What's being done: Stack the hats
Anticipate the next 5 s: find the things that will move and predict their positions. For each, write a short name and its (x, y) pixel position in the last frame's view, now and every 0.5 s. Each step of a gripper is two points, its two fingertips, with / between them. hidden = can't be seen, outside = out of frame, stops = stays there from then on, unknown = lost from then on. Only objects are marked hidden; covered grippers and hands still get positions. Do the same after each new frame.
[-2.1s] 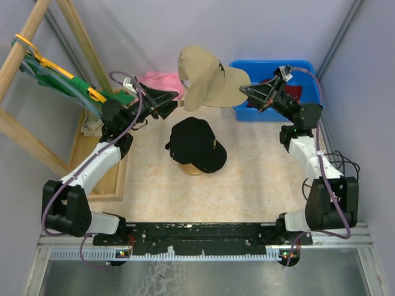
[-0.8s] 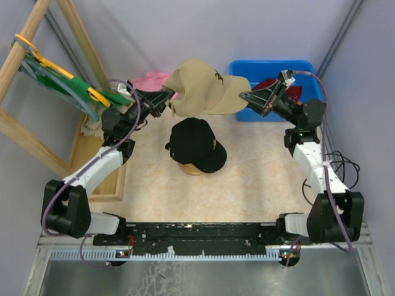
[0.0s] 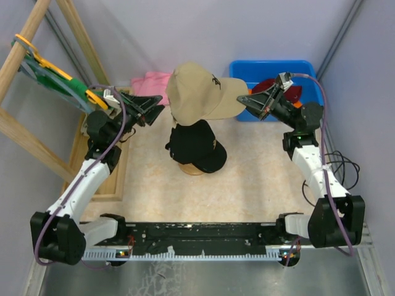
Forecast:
tan baseball cap: (203, 95) (200, 99) (196, 105) (193, 117) (193, 127) (197, 130) (198, 137) (199, 143) stops
robot's left gripper: (162, 105)/(161, 96) (163, 139)/(167, 132) (167, 147)/(172, 141) (171, 140)/(172, 140) (172, 150)/(172, 150) (173, 151)/(173, 151) (173, 151)/(173, 151) (174, 152)/(174, 152) (168, 154)/(169, 152) (164, 152)/(167, 146) (166, 151)/(170, 144)
robot's right gripper: (237, 98)/(237, 99) (230, 104)/(229, 104) (229, 108)/(229, 108) (220, 121)/(220, 122) (220, 130)/(220, 131) (224, 136)/(224, 137) (227, 145)/(227, 145) (226, 152)/(226, 152) stops

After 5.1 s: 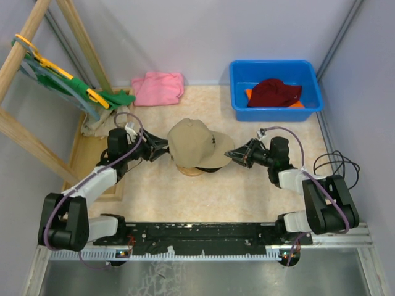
tan baseball cap: (198, 144) (199, 144) (198, 144) (196, 146) (195, 145) (187, 140) (185, 144) (182, 151) stops
black baseball cap: (197, 147) (197, 147) (197, 147) (195, 148) (194, 147) (187, 143) (184, 146) (182, 153) stops
wooden hat stand: (191, 158) (191, 158) (191, 158) (191, 158) (190, 158) (182, 160) (179, 161) stops
robot's left gripper: (167, 150)/(170, 142) (180, 149)/(181, 149) (179, 150)/(182, 145) (168, 146)/(174, 137) (164, 156)/(165, 154) (170, 168)/(171, 167) (159, 153)/(162, 151) (149, 145)/(158, 136) (142, 144)/(151, 134) (140, 149)/(142, 147) (151, 175)/(151, 175)
robot's right gripper: (225, 155)/(226, 155) (225, 157)/(227, 160) (224, 160)/(228, 166) (227, 165)/(232, 170) (230, 172)/(236, 176) (231, 178)/(235, 181) (231, 178)/(235, 180) (229, 176)/(233, 178) (228, 174)/(232, 177) stops

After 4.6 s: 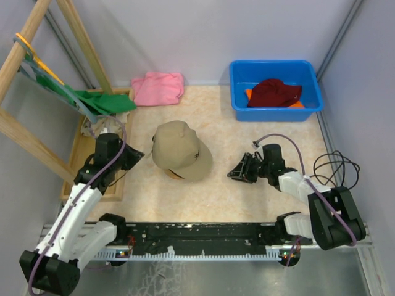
tan baseball cap: (181, 151) (181, 151) (181, 151) (181, 151) (185, 138) (189, 118) (190, 104) (190, 104) (192, 102) (197, 96) (203, 89)
black baseball cap: (181, 153) (181, 153) (181, 153) (181, 153) (184, 141) (188, 120) (189, 106) (189, 106) (191, 104) (196, 99) (202, 92)
wooden hat stand: (178, 161) (178, 161) (178, 161) (178, 161) (181, 149) (185, 128) (187, 115) (187, 115) (188, 113) (193, 108) (199, 101)
robot's left gripper: (142, 154)/(142, 154) (156, 184)/(156, 184) (167, 188)/(167, 188) (176, 183)/(176, 183) (188, 169)/(188, 169) (198, 147)/(198, 147) (195, 134)/(195, 134) (185, 145)/(185, 145) (178, 135)/(178, 135) (187, 122)/(187, 122) (187, 116)/(187, 116)
robot's right gripper: (228, 175)/(231, 177) (224, 173)/(228, 175) (220, 177)/(223, 178) (221, 177)/(223, 179) (223, 177)/(225, 178) (228, 175)/(230, 176) (228, 172)/(231, 174) (228, 171)/(230, 172) (229, 171)/(231, 173) stops

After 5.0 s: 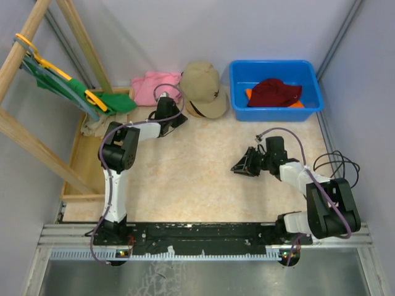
black wire hat stand: (330, 179) (330, 179) (330, 179) (330, 179) (330, 179) (330, 179) (330, 179) (328, 177) (311, 167) (304, 164) (306, 158)
robot's left gripper: (185, 118)/(185, 118) (182, 125)/(183, 125) (197, 132)/(207, 131) (202, 138)/(210, 137) (195, 143)/(203, 141) (192, 143)/(199, 140) (190, 141)/(196, 137) (190, 141)/(197, 138) (190, 141)/(196, 137) (188, 138)/(195, 133) (188, 136)/(195, 132)
robot's right gripper: (232, 169)/(234, 171) (240, 142)/(246, 143) (287, 118)/(312, 131) (334, 146)/(361, 166) (323, 157)/(346, 175) (331, 159)/(351, 178) (338, 162)/(349, 174) (337, 155)/(344, 163) (302, 136)/(307, 141) (290, 144)/(291, 144) (293, 141)/(293, 141)

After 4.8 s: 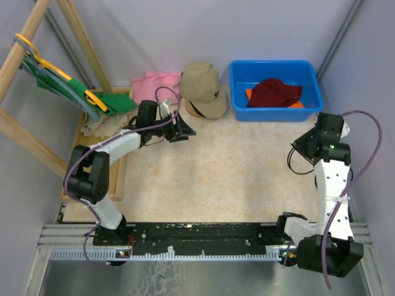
black wire hat stand: (317, 165) (281, 142) (249, 130) (225, 144) (226, 150) stops
dark red bucket hat: (274, 94) (274, 94) (274, 94) (274, 94) (274, 94) (274, 94) (274, 94) (274, 94) (274, 94) (274, 91) (272, 86)
robot's left gripper: (188, 137)/(195, 133) (186, 130)/(193, 125) (174, 113)/(181, 107) (171, 113)/(178, 107) (169, 112)/(176, 106) (169, 113)/(176, 106) (168, 115)/(176, 109) (167, 114)/(176, 108) (168, 118)/(177, 112) (167, 118)/(176, 112) (167, 102)/(175, 97)
robot's right gripper: (297, 144)/(297, 145) (283, 127)/(283, 128) (252, 112)/(252, 112) (228, 123)/(228, 123) (226, 129)/(226, 130) (229, 116)/(235, 127) (262, 93)/(272, 105) (263, 81)/(280, 91) (265, 90)/(281, 98) (275, 92)/(276, 93) (275, 68)/(276, 68)

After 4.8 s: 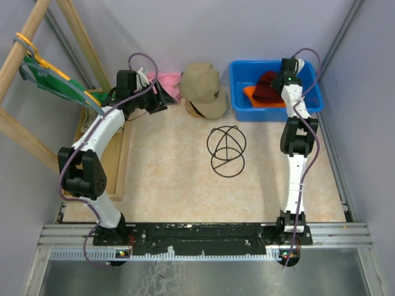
dark red bucket hat: (273, 88) (271, 81) (265, 90) (263, 97) (262, 97) (262, 97) (263, 98) (267, 77) (259, 80) (239, 99) (228, 105)
robot's left gripper: (167, 107)/(175, 101) (170, 98)/(179, 93) (172, 105)/(180, 101) (173, 108)/(181, 104) (173, 111)/(181, 106) (172, 115)/(181, 111) (172, 119)/(180, 114) (172, 114)/(180, 109) (173, 109)/(180, 105) (170, 112)/(178, 108) (169, 117)/(176, 112)
robot's right gripper: (274, 86)/(274, 86) (282, 44)/(283, 44) (272, 80)/(277, 82) (266, 69)/(276, 73) (247, 91)/(260, 94) (252, 89)/(263, 90) (258, 91)/(258, 91) (268, 64)/(268, 64) (264, 55)/(264, 55) (238, 74)/(238, 74) (224, 77)/(224, 77)

